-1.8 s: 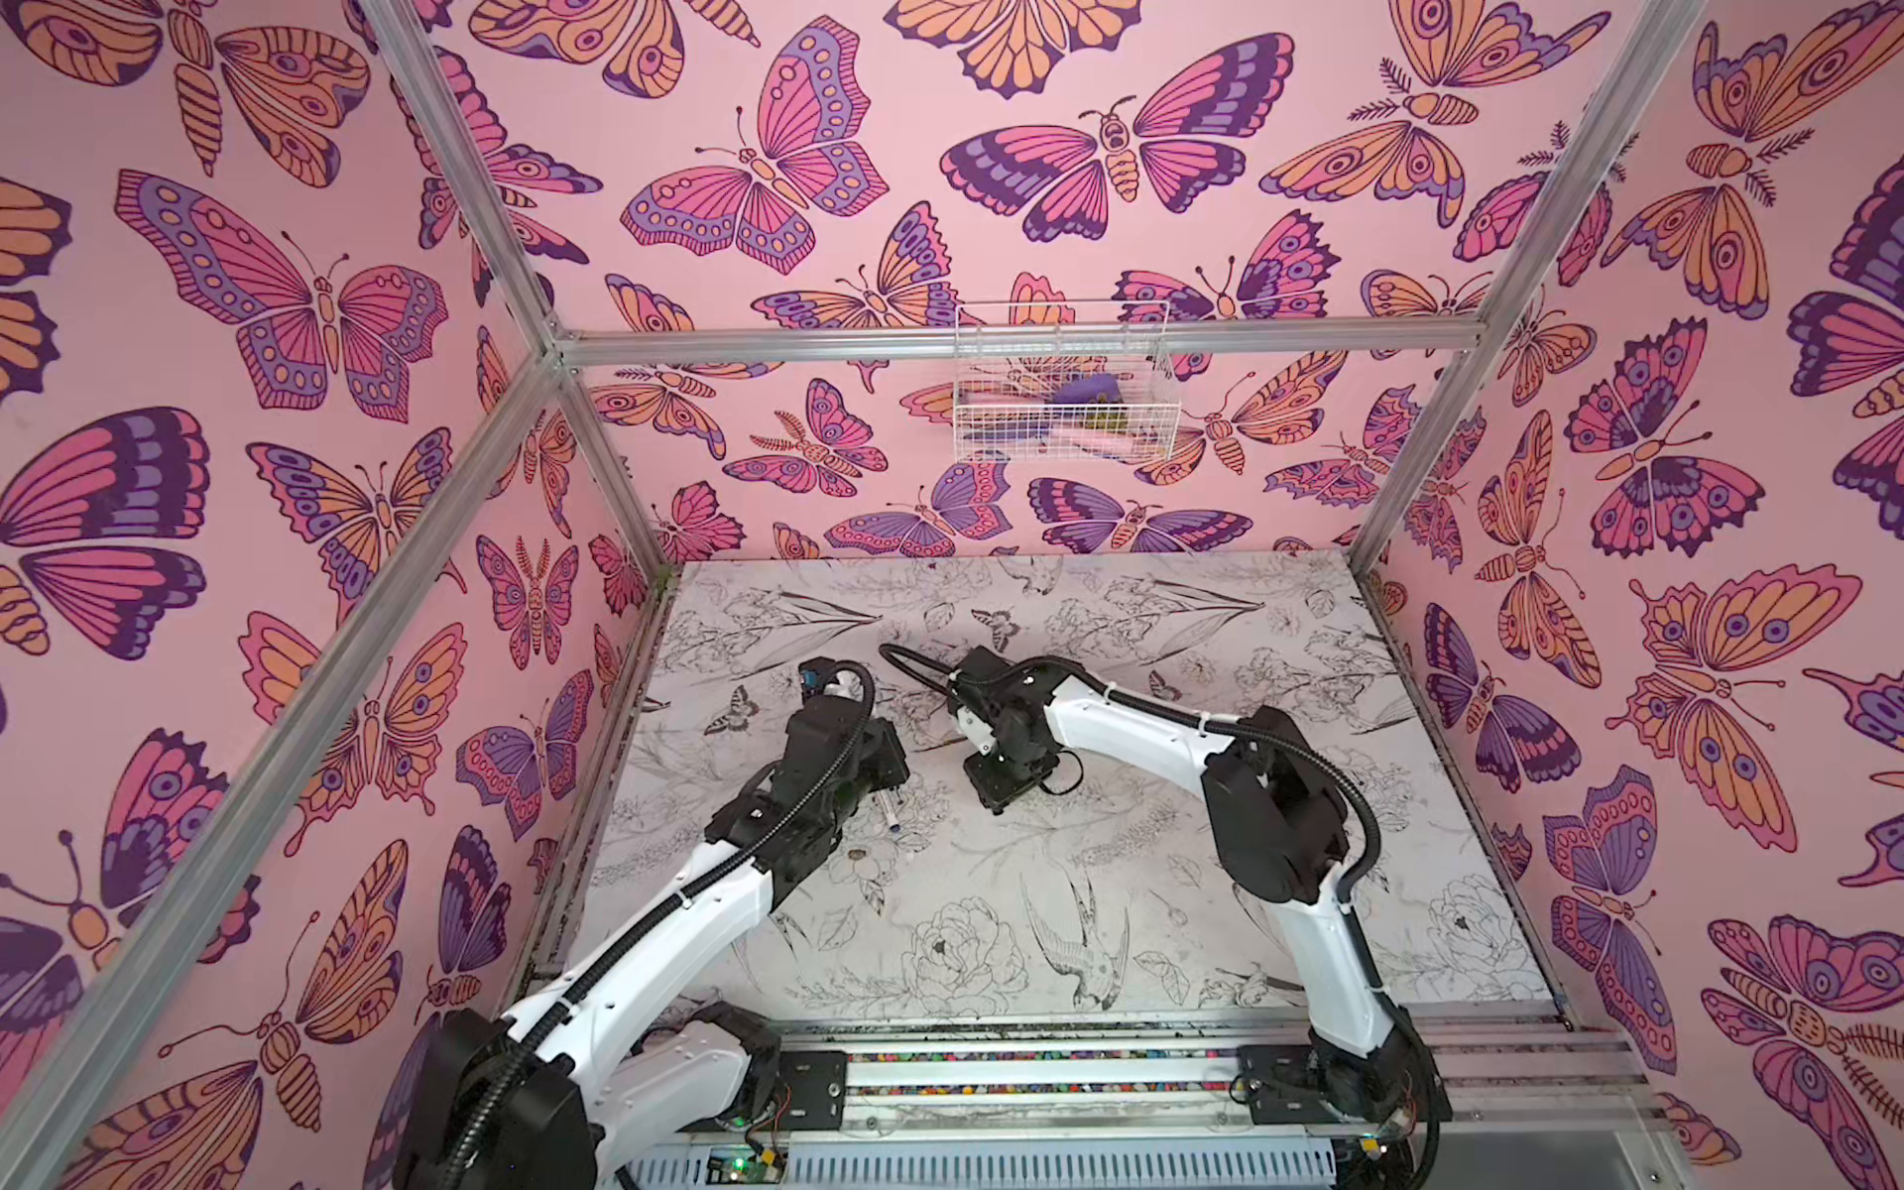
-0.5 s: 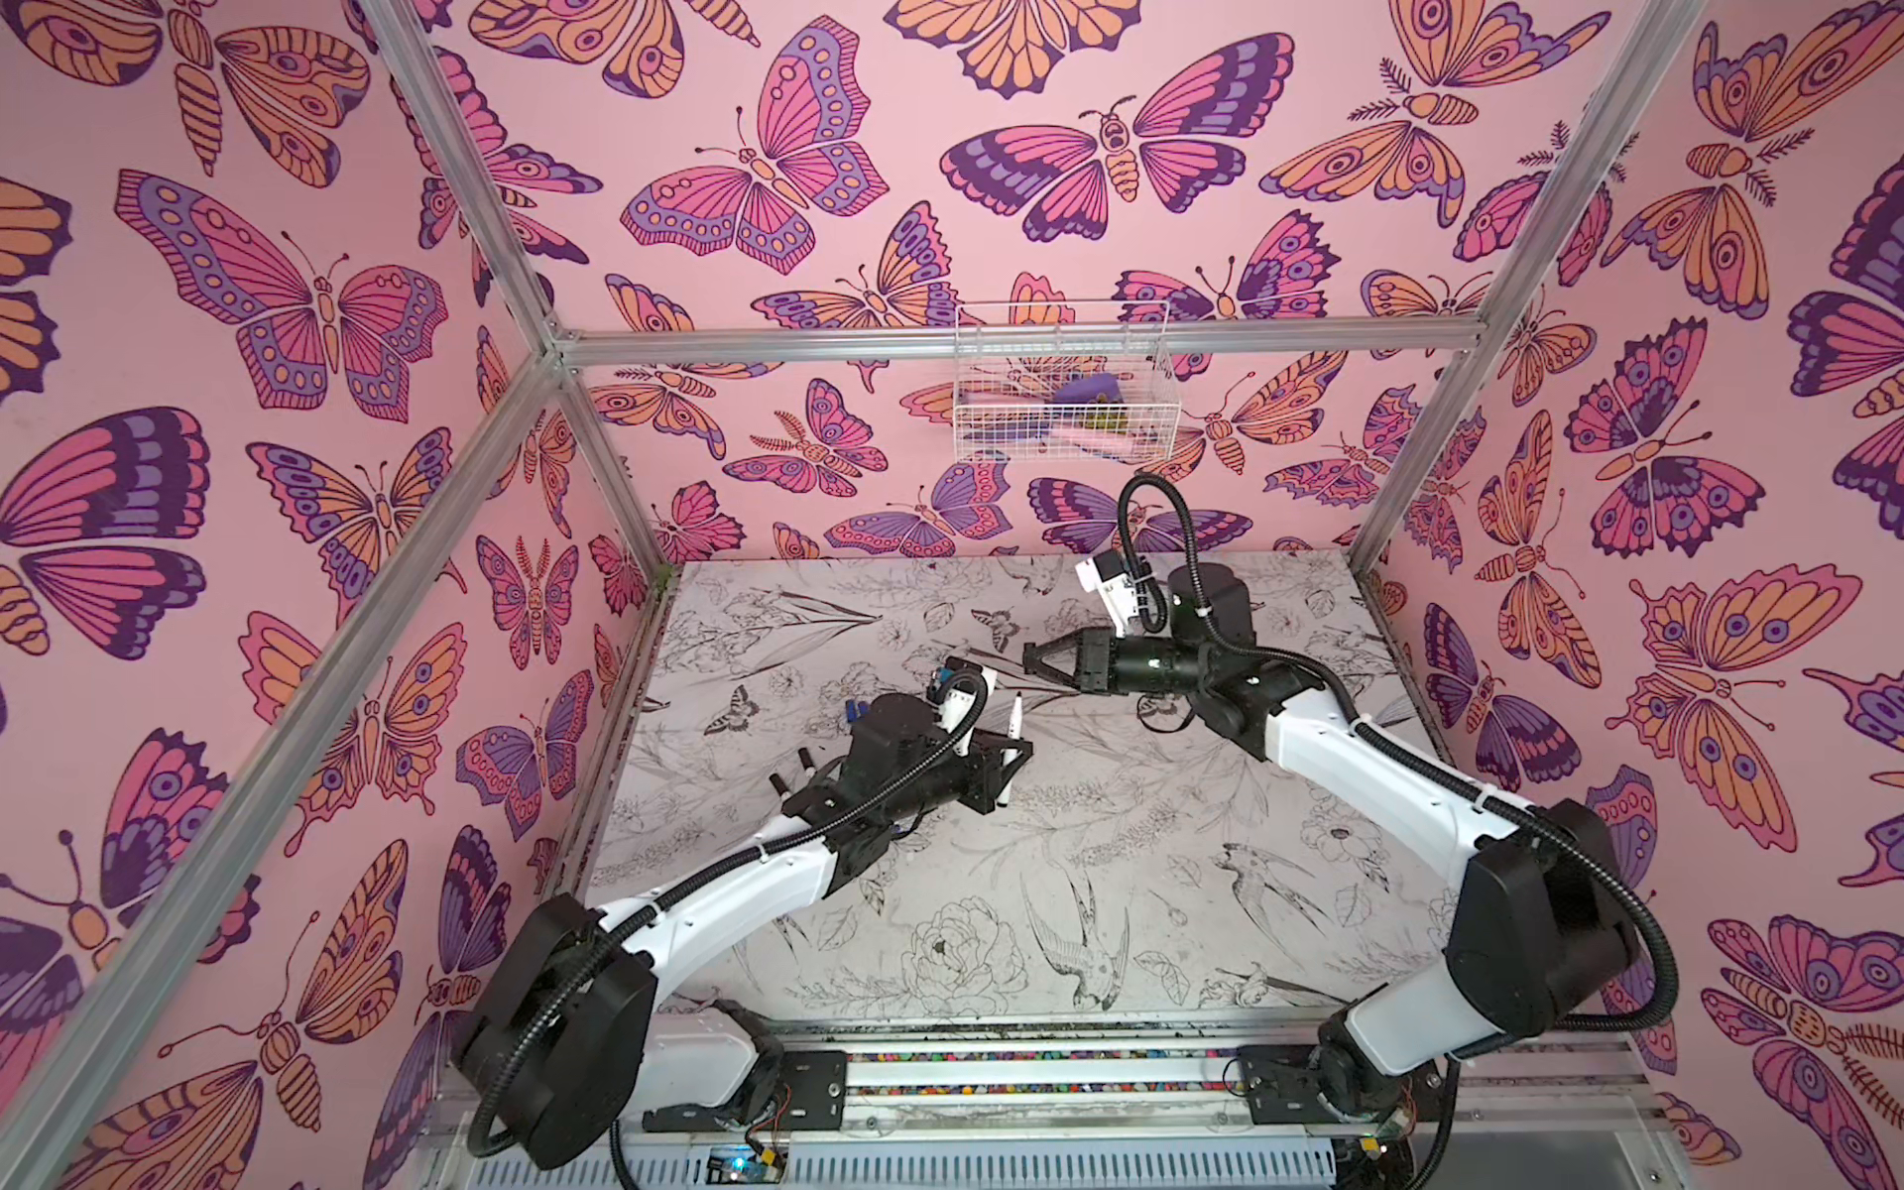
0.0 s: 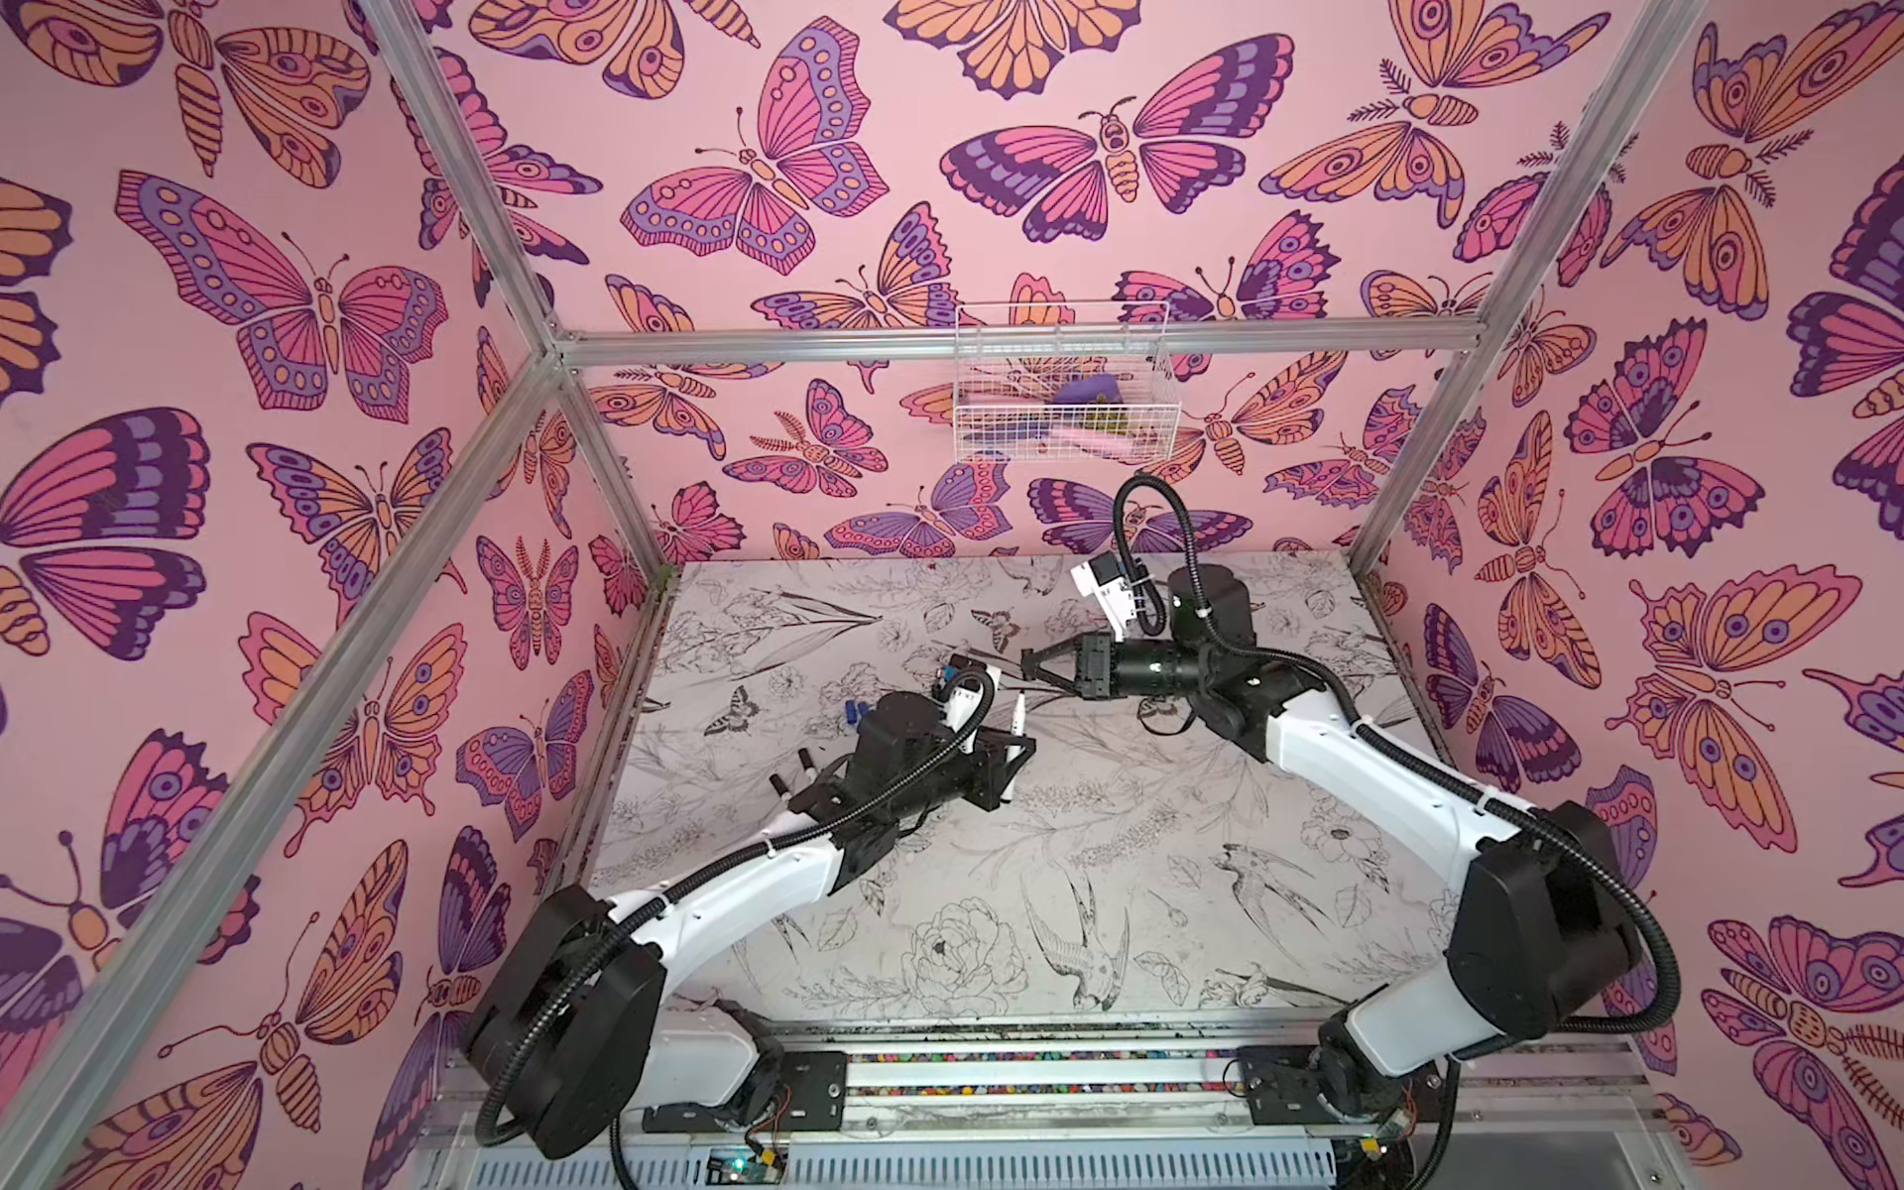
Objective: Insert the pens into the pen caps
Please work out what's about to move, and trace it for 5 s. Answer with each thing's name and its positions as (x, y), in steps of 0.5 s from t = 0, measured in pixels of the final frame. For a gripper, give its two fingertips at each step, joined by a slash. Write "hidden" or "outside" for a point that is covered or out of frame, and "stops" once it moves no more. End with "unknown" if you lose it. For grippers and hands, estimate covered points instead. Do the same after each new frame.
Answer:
white marker with black tip: (1014, 747) (1011, 744) (1011, 744) (1011, 744) (1014, 744) (1014, 744) (1014, 744) (1021, 735) (1027, 726) (1029, 712) (1020, 700)
left gripper: (1006, 750)/(1026, 750) (1006, 750)/(1026, 750) (1006, 747)/(1026, 747) (1006, 747)/(1026, 747) (1006, 747)/(1026, 747) (1006, 747)/(1026, 747) (1006, 747)/(1026, 747) (1013, 737)/(1034, 737) (1020, 727)/(1041, 727) (1022, 709)/(1044, 710) (1011, 692)/(1034, 695)

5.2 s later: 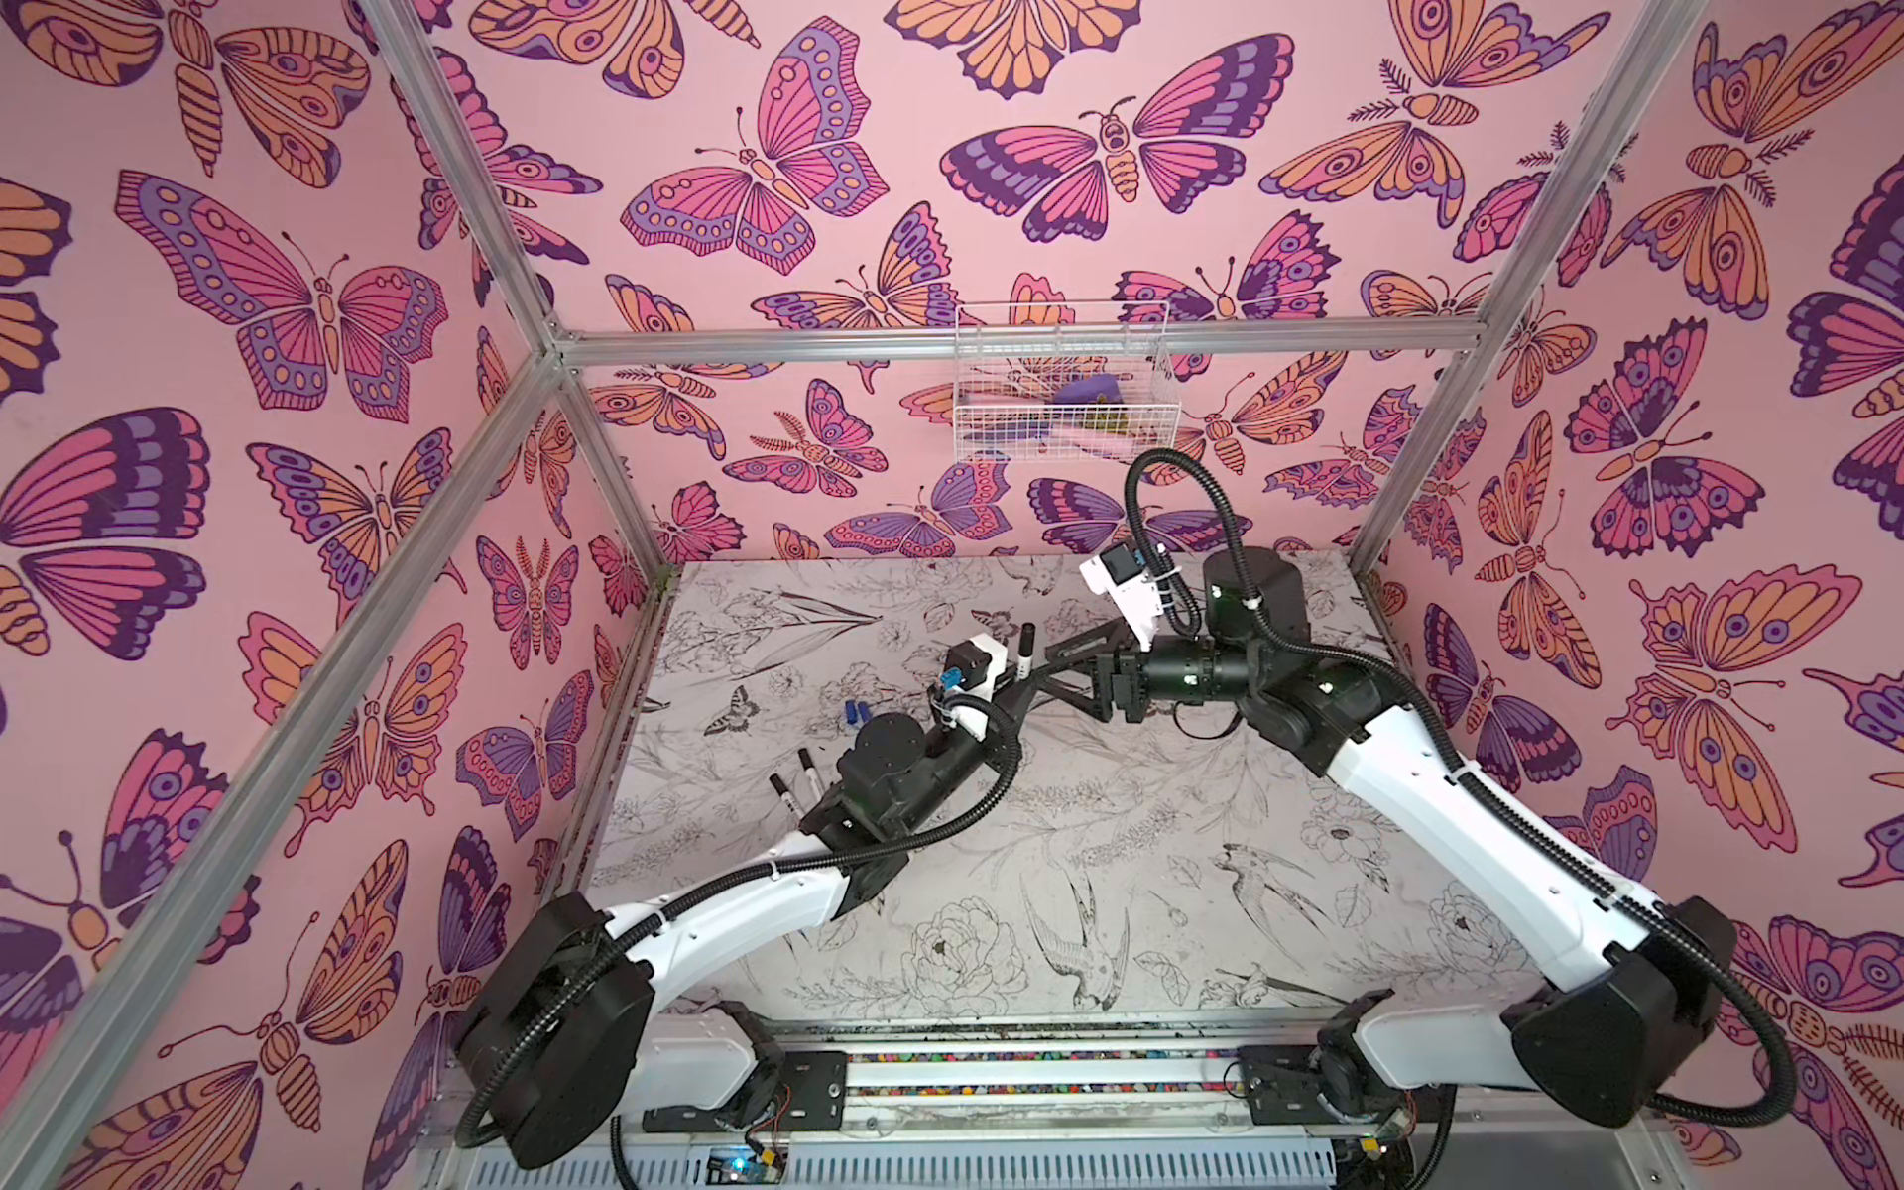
right gripper: (1041, 652)/(1038, 681) (1038, 625)/(1035, 657) (1023, 627)/(1023, 648) (1018, 634)/(1018, 650) (1023, 638)/(1023, 653) (1021, 636)/(1021, 649) (1029, 628)/(1029, 640) (1047, 619)/(1047, 631) (1044, 617)/(1044, 629) (1031, 626)/(1031, 642) (1009, 655)/(1014, 676)

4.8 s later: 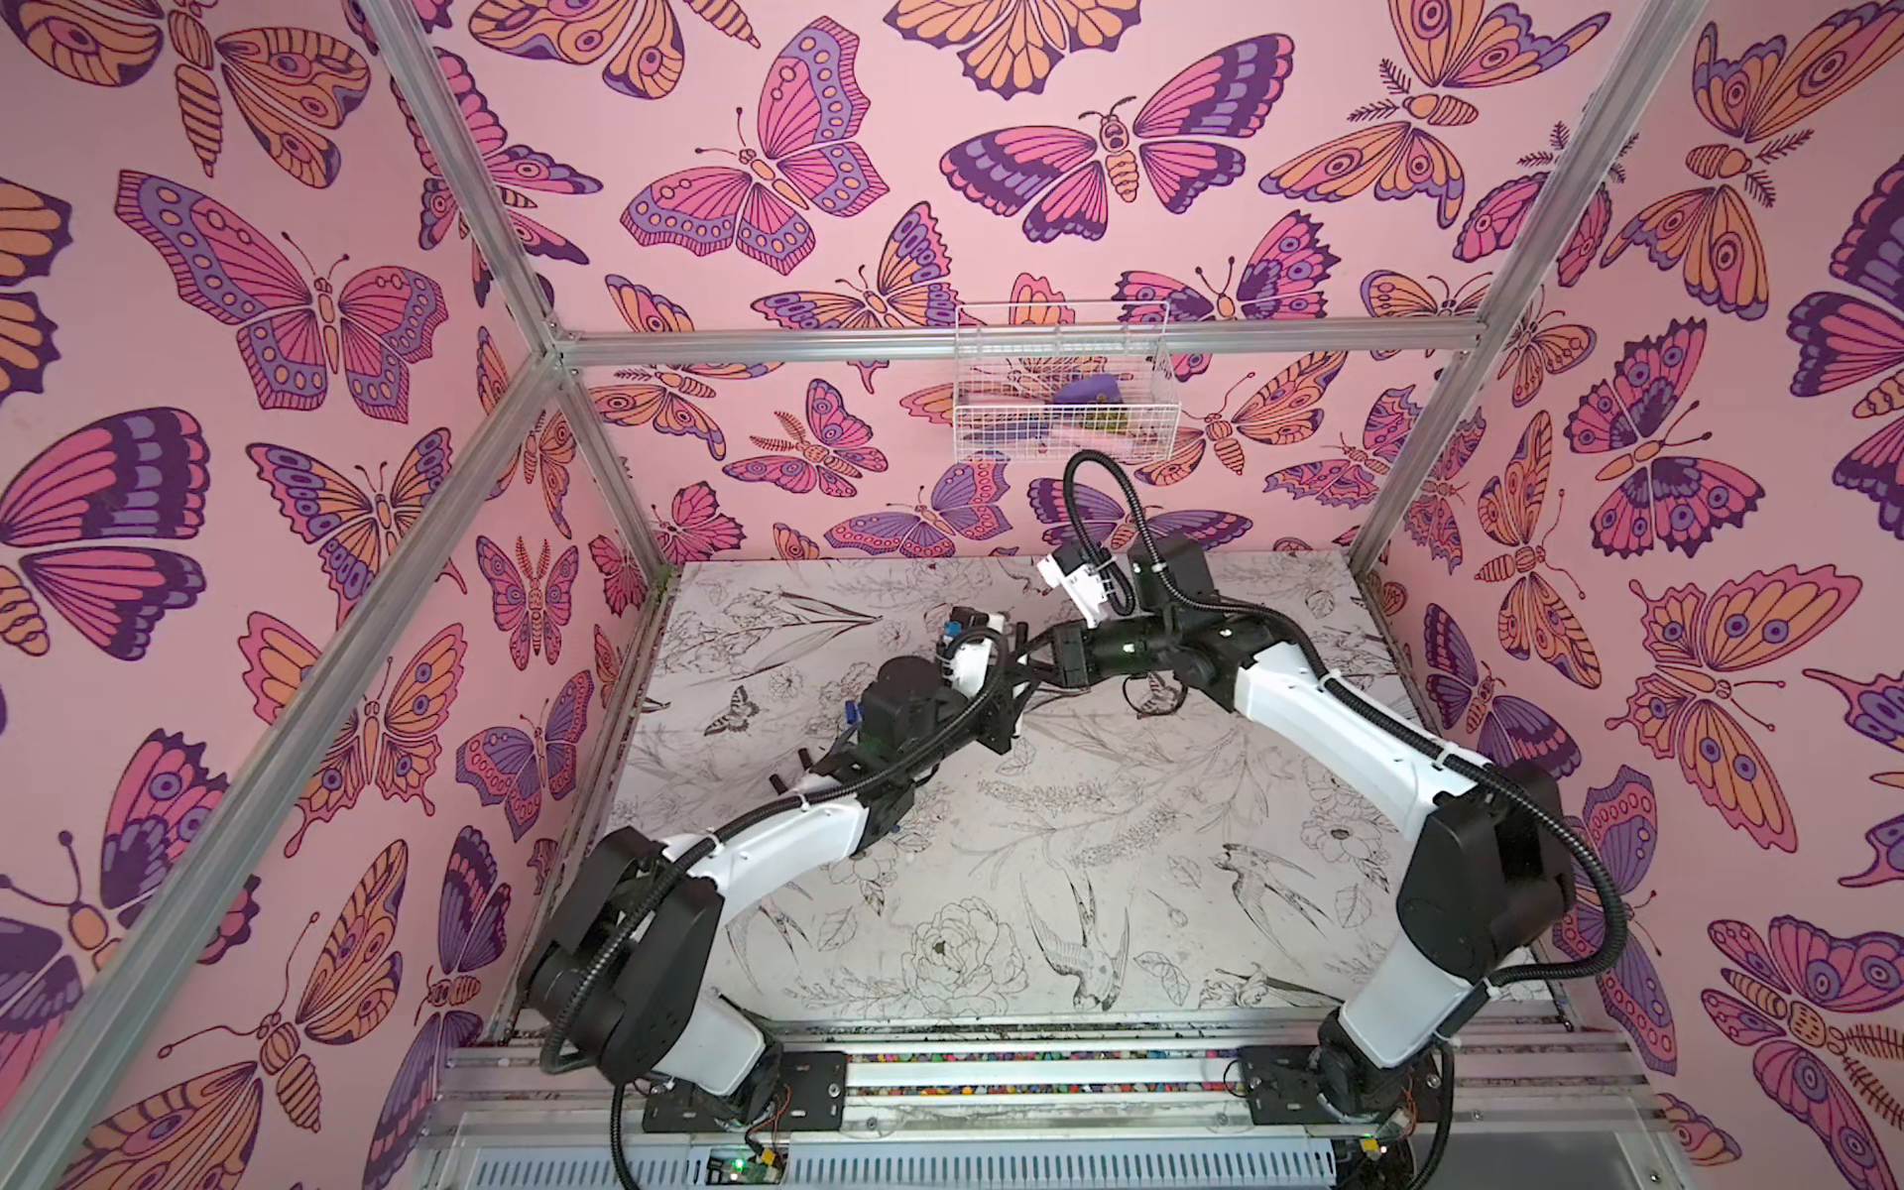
white marker with black tip: (1014, 687) (958, 747) (940, 759) (937, 774) stops
black pen cap: (1020, 637) (958, 702) hidden hidden hidden hidden (919, 738) stops
left gripper: (1006, 690)/(1026, 693) (952, 738)/(973, 741) (931, 762)/(952, 759) (927, 776)/(949, 770) (913, 776)/(946, 768) (873, 814)/(905, 808) (849, 837)/(879, 831) (842, 814)/(873, 808) (806, 773)/(837, 763) (777, 781)/(810, 766) (798, 770)/(830, 755)
right gripper: (1011, 646)/(1011, 669) (1006, 672)/(1020, 690) (1017, 693)/(1035, 708) (1027, 699)/(1044, 711) (1029, 699)/(1047, 714) (1030, 704)/(1048, 716) (1032, 707)/(1049, 719) (1001, 699)/(1019, 709) (897, 691)/(919, 697) (846, 699)/(870, 706) (871, 692)/(892, 702)

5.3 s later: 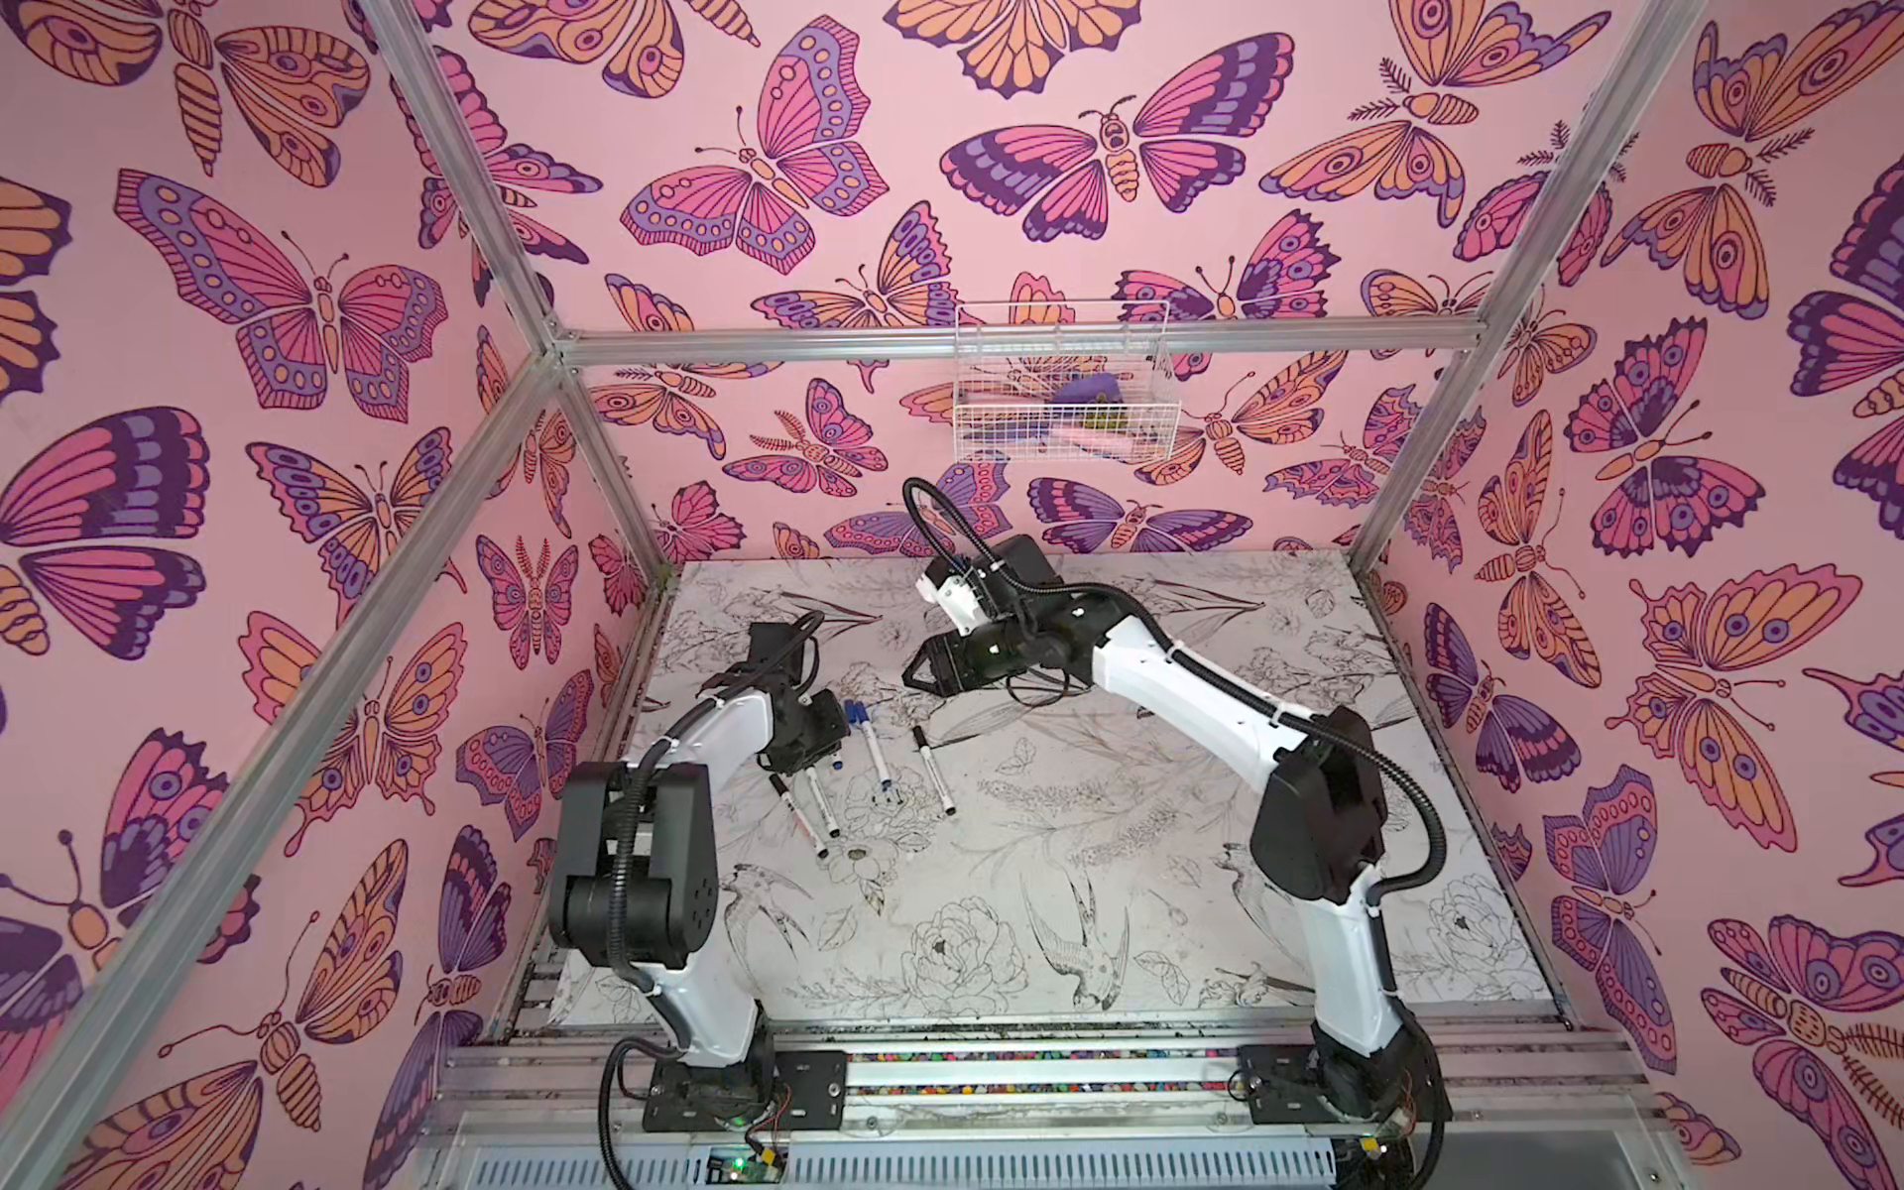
white marker with blue cap: (857, 753) (857, 753) (857, 753) (857, 753) (857, 753) (855, 751) (854, 748) (849, 740) (846, 733) (861, 718) (910, 670)
left gripper: (815, 756)/(842, 741) (836, 798)/(861, 778) (845, 803)/(869, 785) (847, 795)/(864, 781) (848, 788)/(863, 778) (848, 780)/(863, 771) (848, 771)/(863, 764) (846, 761)/(863, 753) (843, 756)/(858, 748) (853, 747)/(871, 741) (896, 713)/(914, 716)
right gripper: (904, 678)/(922, 690) (933, 690)/(953, 702) (958, 681)/(976, 696) (964, 686)/(982, 700) (967, 689)/(985, 702) (970, 692)/(988, 704) (973, 693)/(991, 705) (979, 693)/(997, 707) (988, 689)/(1004, 704) (991, 685)/(1010, 698) (994, 670)/(1014, 685)

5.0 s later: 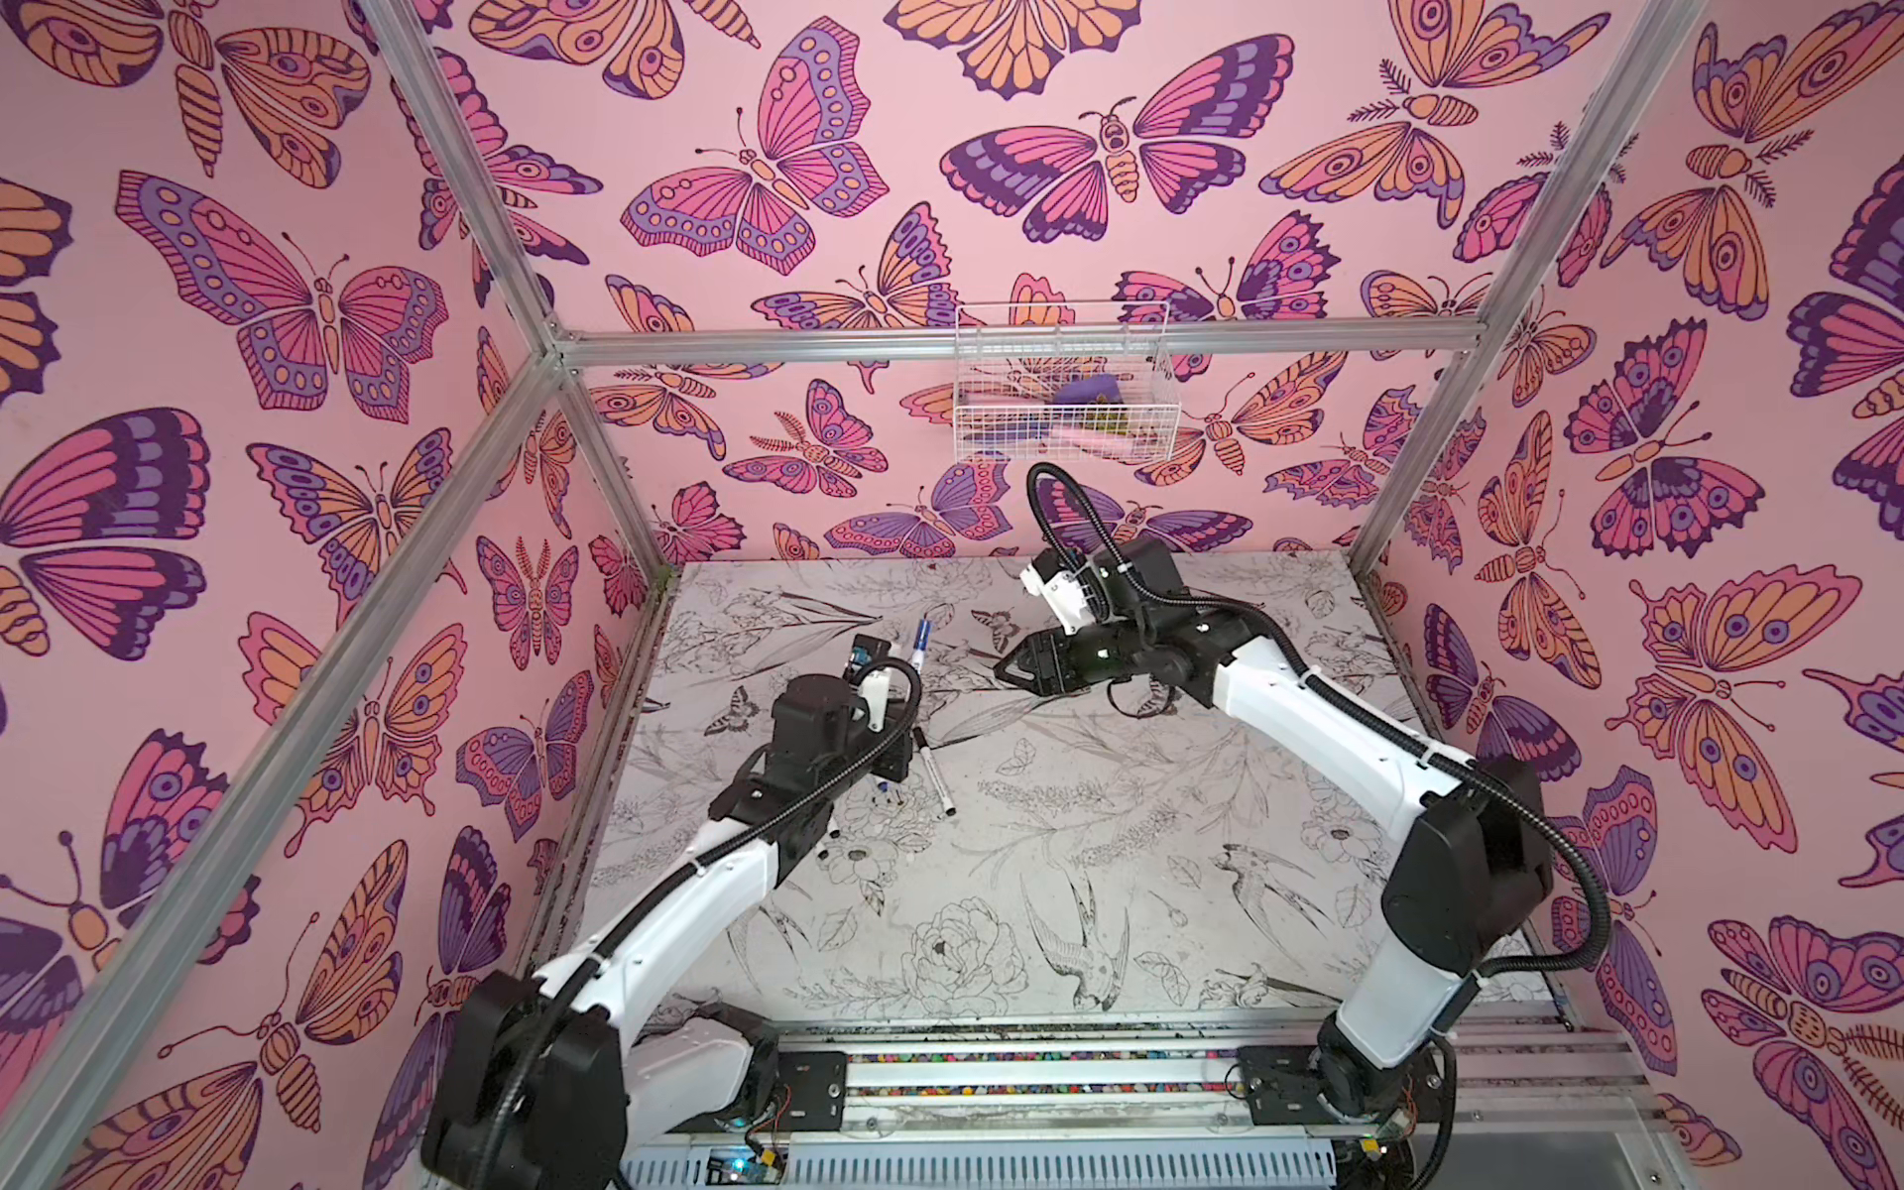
white marker with blue cap: (913, 666) (952, 657) (961, 657) (964, 663) (964, 663) (967, 663) (967, 656) (968, 637) (974, 638) stops
left gripper: (898, 711)/(916, 714) (934, 696)/(955, 699) (943, 693)/(964, 696) (946, 693)/(967, 696) (946, 690)/(967, 693) (949, 693)/(970, 696) (949, 685)/(970, 688) (950, 666)/(971, 669) (957, 668)/(978, 671) (964, 675)/(988, 678) (966, 680)/(990, 683)
right gripper: (994, 669)/(1014, 684) (1003, 619)/(1026, 640) (973, 619)/(991, 640) (958, 607)/(973, 625) (949, 628)/(964, 643) (949, 637)/(964, 654) (950, 641)/(967, 659) (955, 646)/(970, 664) (957, 639)/(972, 656) (967, 649)/(982, 666) (967, 654)/(982, 671)

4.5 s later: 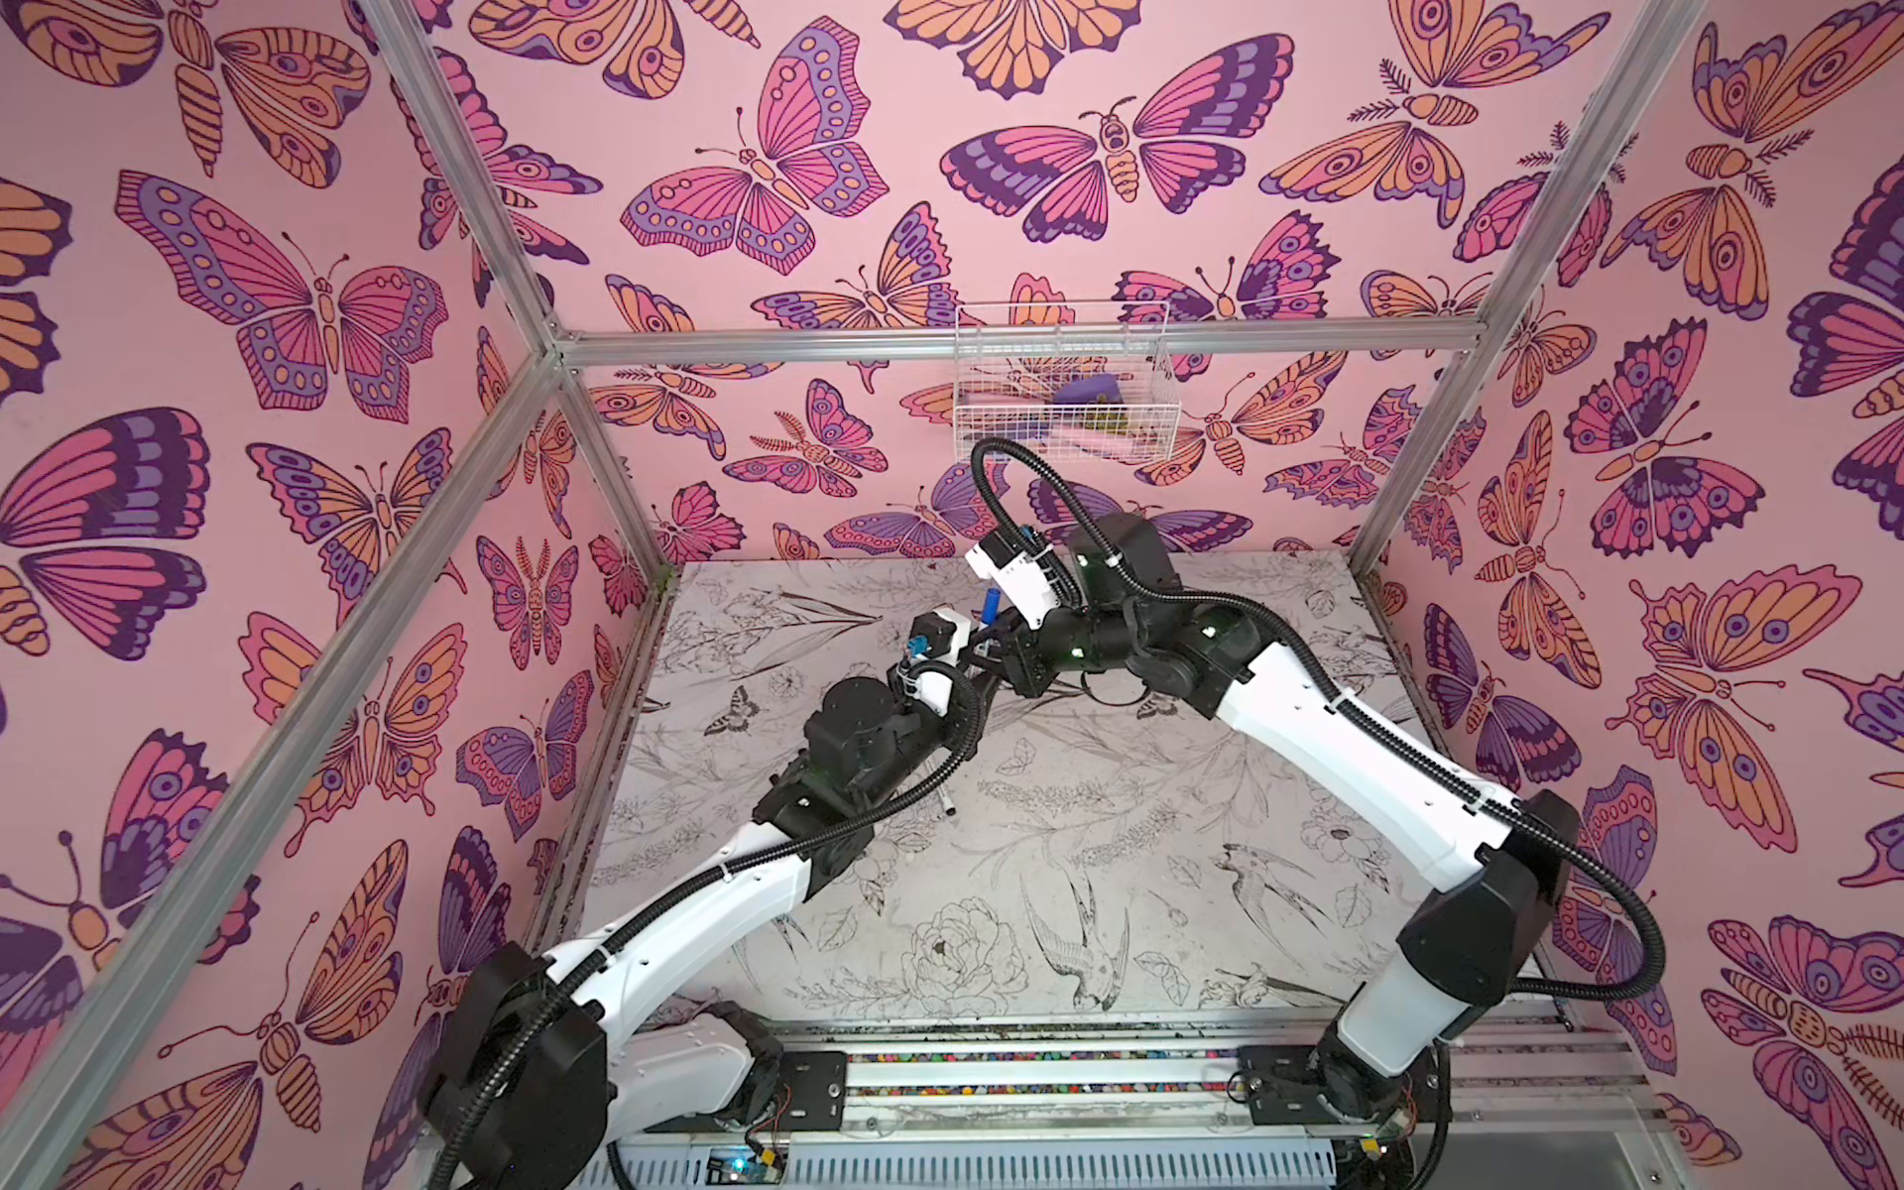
white marker with blue cap: (979, 646) (981, 651) (982, 654) (982, 656) (984, 660) (987, 665) (991, 669) (1008, 650) stops
left gripper: (964, 675)/(988, 678) (966, 680)/(990, 683) (969, 681)/(993, 684) (972, 681)/(995, 684) (974, 684)/(997, 687) (977, 689)/(998, 692) (979, 693)/(1000, 696) (989, 674)/(1010, 679) (997, 666)/(1018, 672) stops
right gripper: (967, 649)/(982, 666) (967, 654)/(982, 671) (970, 647)/(983, 666) (974, 637)/(984, 658) (976, 631)/(985, 650) (976, 626)/(985, 644) (976, 622)/(985, 637) (999, 607)/(1008, 622) (1016, 606)/(1025, 621) stops

